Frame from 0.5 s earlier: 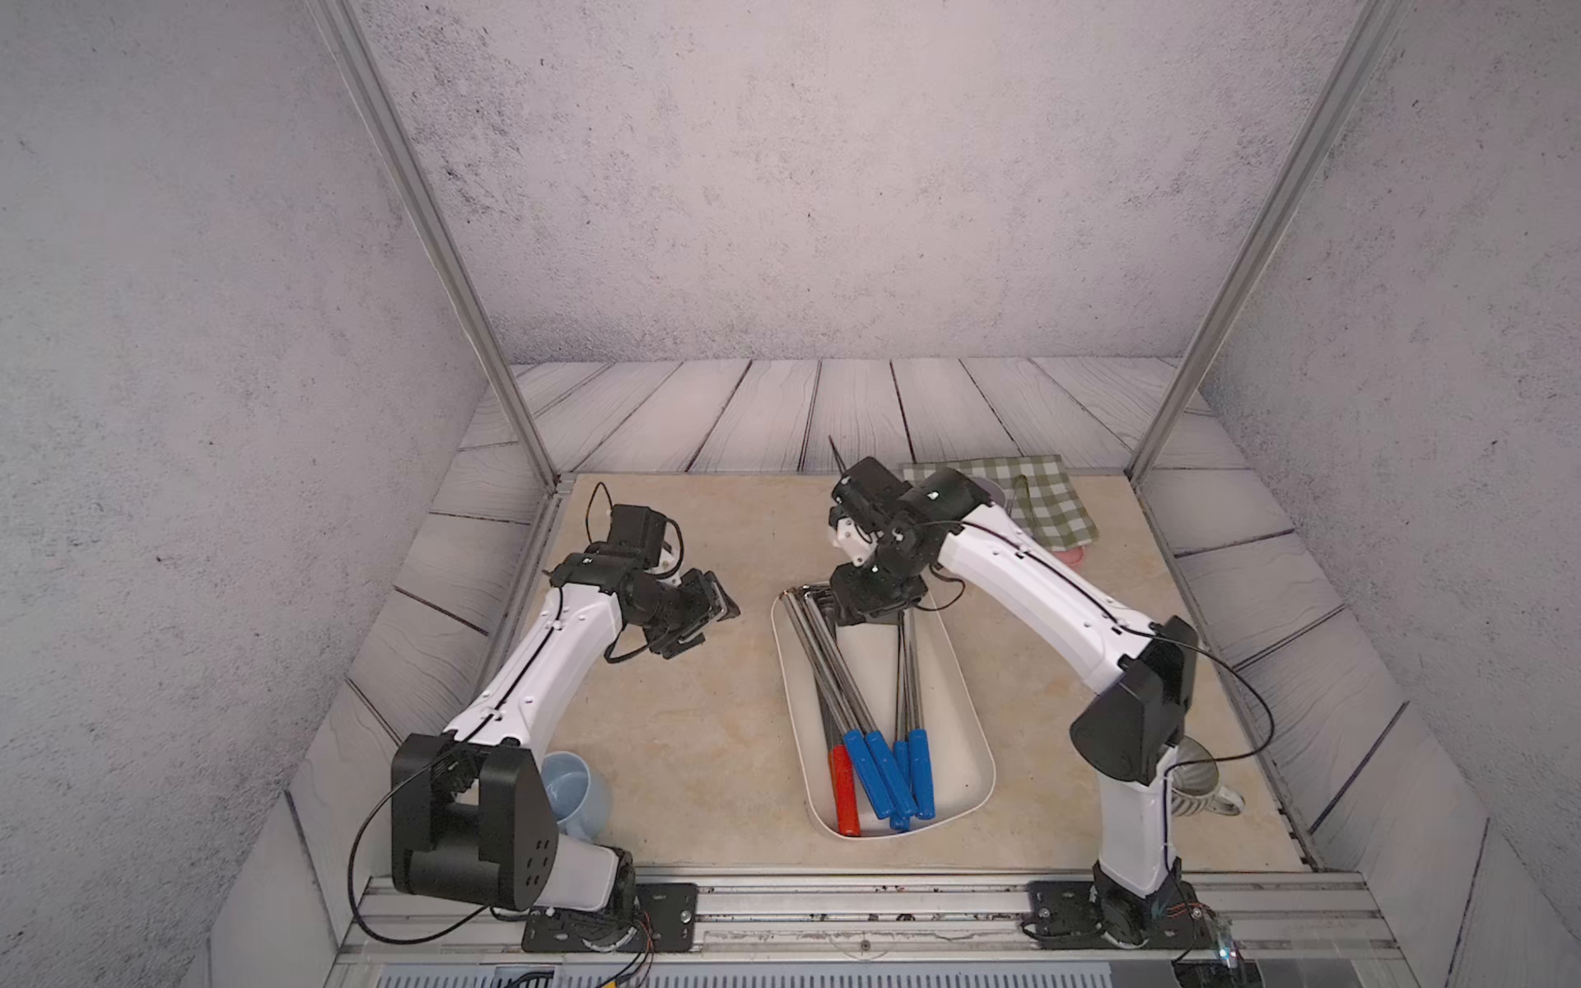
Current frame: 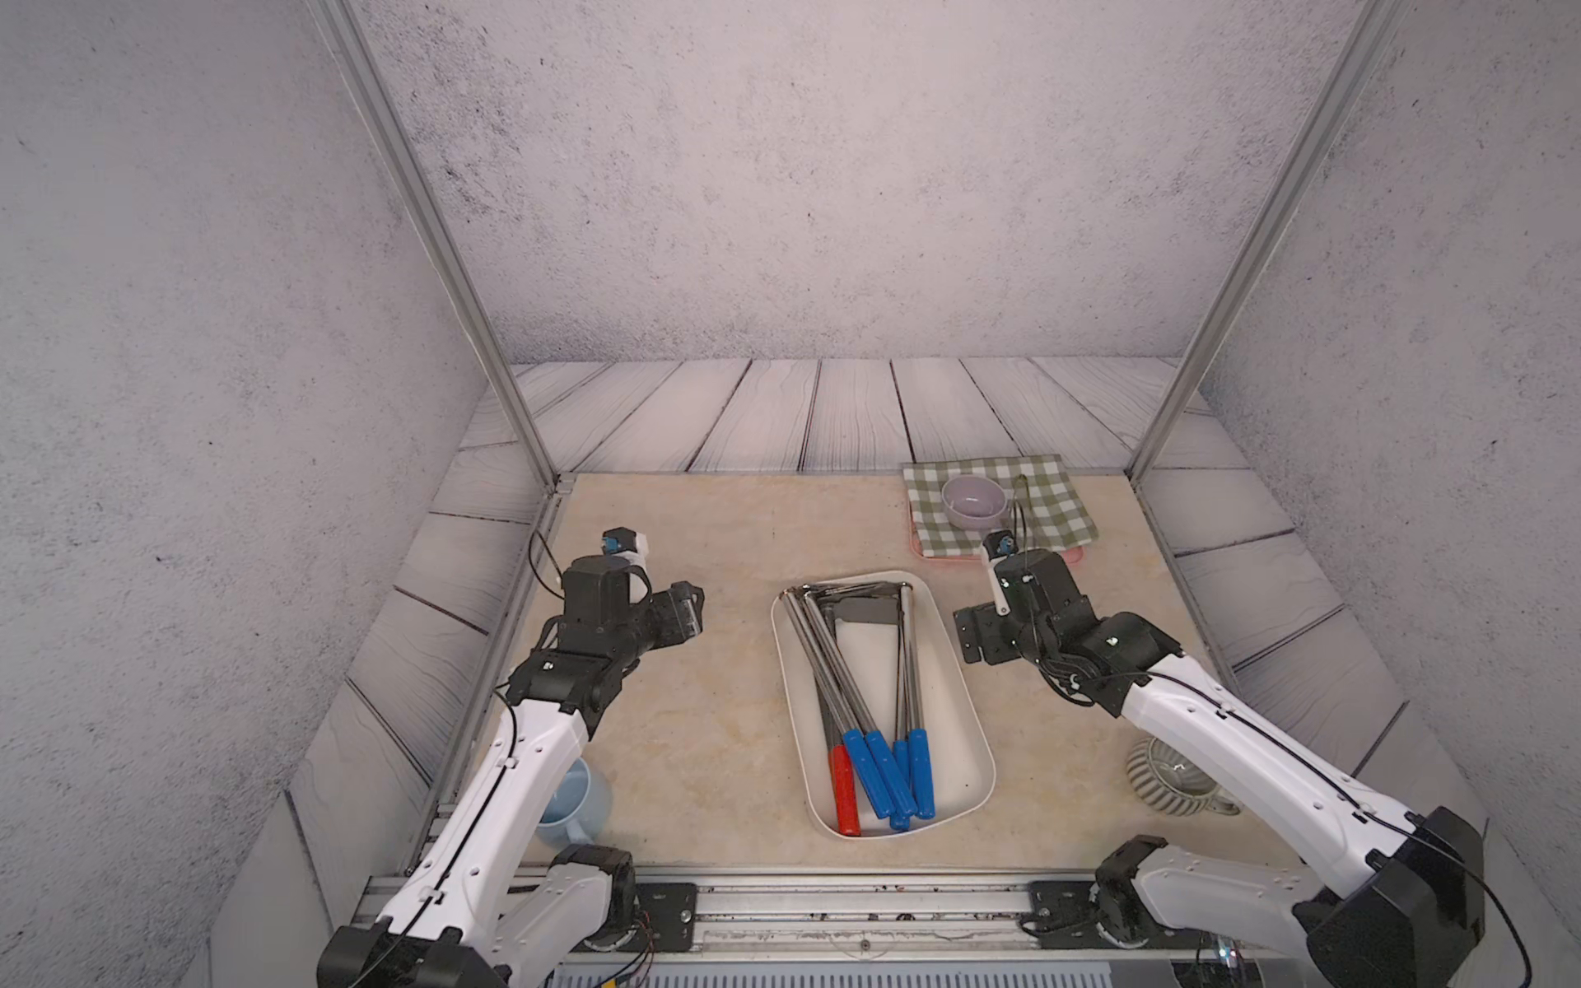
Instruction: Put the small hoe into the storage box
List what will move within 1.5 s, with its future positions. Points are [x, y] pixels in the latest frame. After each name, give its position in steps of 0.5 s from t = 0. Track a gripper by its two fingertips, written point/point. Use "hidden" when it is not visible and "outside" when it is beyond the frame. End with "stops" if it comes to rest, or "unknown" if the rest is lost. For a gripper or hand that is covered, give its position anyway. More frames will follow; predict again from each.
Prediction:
robot's left gripper: [655, 603]/[699, 592] [586, 629]/[647, 613] [566, 636]/[622, 616] [580, 619]/[641, 604]
robot's right gripper: [964, 618]/[1029, 601] [1047, 616]/[1117, 621] [1056, 605]/[1120, 617] [1051, 602]/[1114, 613]

